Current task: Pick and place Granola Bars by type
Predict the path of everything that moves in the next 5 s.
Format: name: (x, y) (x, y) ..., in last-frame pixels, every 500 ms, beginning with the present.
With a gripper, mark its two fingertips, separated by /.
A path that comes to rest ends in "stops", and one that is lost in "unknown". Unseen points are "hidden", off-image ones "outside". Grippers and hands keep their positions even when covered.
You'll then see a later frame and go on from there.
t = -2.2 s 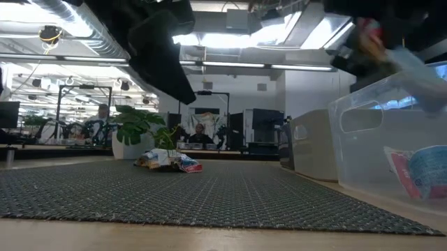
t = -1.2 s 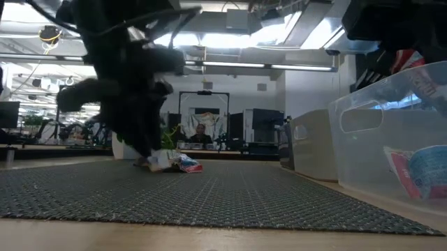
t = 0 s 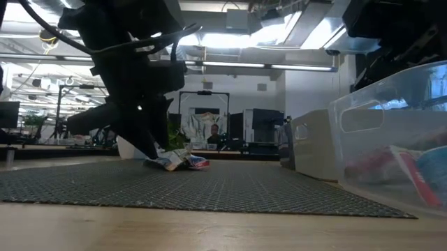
white and orange granola bar: (166, 160) (167, 160) (167, 160) (166, 160) (166, 160) (166, 160) (164, 159) (158, 158) (155, 159) (152, 159) (161, 143)
robot's left gripper: (167, 147)/(157, 156) (167, 155)/(159, 161) (164, 161)/(157, 164) (166, 161)/(161, 164) (165, 161)/(156, 165) (167, 161)/(155, 166) (173, 155)/(161, 164) (166, 161)/(155, 166) (164, 161)/(156, 166) (163, 162)/(157, 165) (161, 153)/(160, 153)
robot's right gripper: outside/(414, 106) outside/(409, 107) outside/(408, 107) outside/(408, 107) outside/(408, 107) outside/(408, 107) outside/(408, 107) outside/(405, 108) outside/(405, 108) outside/(405, 108) (433, 48)/(385, 90)

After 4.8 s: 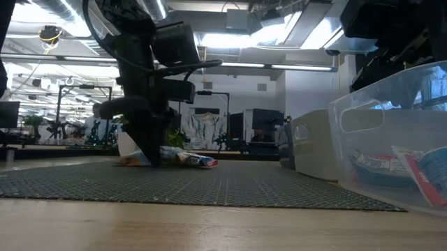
white and orange granola bar: (147, 158) (181, 119) (215, 81) (235, 56) (236, 54) (238, 52) (239, 53) (279, 61) hidden hidden hidden
robot's left gripper: (161, 162)/(158, 163) (181, 109)/(180, 108) (243, 51)/(242, 49) (247, 54)/(247, 53) (252, 41)/(252, 40) (252, 40)/(253, 40) (252, 41)/(253, 39) (227, 83)/(225, 83) (223, 87)/(221, 88) (212, 106)/(212, 108) (199, 121)/(196, 125)
robot's right gripper: outside/(403, 107) (405, 7)/(345, 46) outside (261, 8)/(254, 21) (250, 28)/(248, 37) (248, 20)/(245, 29) (247, 24)/(246, 29) (275, 39)/(272, 43) (349, 64)/(344, 71) (373, 111)/(367, 115) (372, 127)/(364, 131)

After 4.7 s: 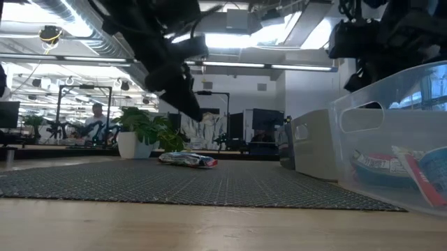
blue and red granola bar: (188, 160) (188, 160) (188, 160) (188, 160) (188, 160) (187, 160) (182, 160) (209, 122) (246, 63) (267, 14) (270, 7)
robot's left gripper: (202, 117)/(201, 120) (200, 121)/(197, 124) (201, 121)/(197, 124) (202, 123)/(196, 128) (202, 146)/(196, 151) (194, 166)/(186, 172) (190, 169)/(187, 171) (195, 160)/(193, 161) (258, 64)/(257, 61) outside outside
robot's right gripper: (368, 121)/(362, 125) (373, 126)/(361, 132) (370, 126)/(356, 131) (369, 126)/(355, 130) (357, 126)/(346, 128) (357, 126)/(346, 128) (357, 126)/(346, 128) (327, 106)/(321, 107) (291, 71)/(286, 75) (267, 16)/(263, 28) outside/(257, 3)

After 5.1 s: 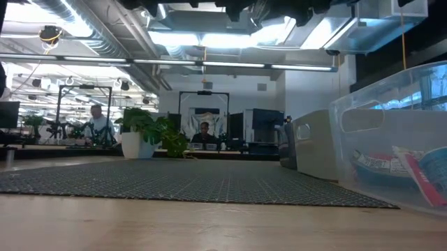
blue and red granola bar: (271, 6) (275, 8) (293, 38) (372, 43) (413, 68) (413, 101) (404, 145) stops
robot's left gripper: outside outside (264, 34)/(265, 24) (212, 79)/(206, 74) (198, 89)/(194, 83) (198, 89)/(194, 83) (200, 47)/(194, 34) (156, 21)/(147, 6) (136, 47)/(130, 35) (131, 64)/(127, 54) (127, 65)/(122, 54)
robot's right gripper: outside/(258, 2) (262, 5)/(260, 9) (286, 61)/(284, 63) (397, 43)/(387, 56) outside outside (426, 40)/(393, 66) (384, 45)/(365, 56) (389, 34)/(372, 46) (375, 61)/(365, 69) (372, 73)/(364, 78)

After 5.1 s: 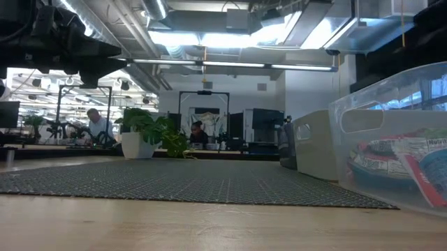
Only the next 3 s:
robot's right gripper: (378, 65)/(365, 71) outside/(411, 41) stops

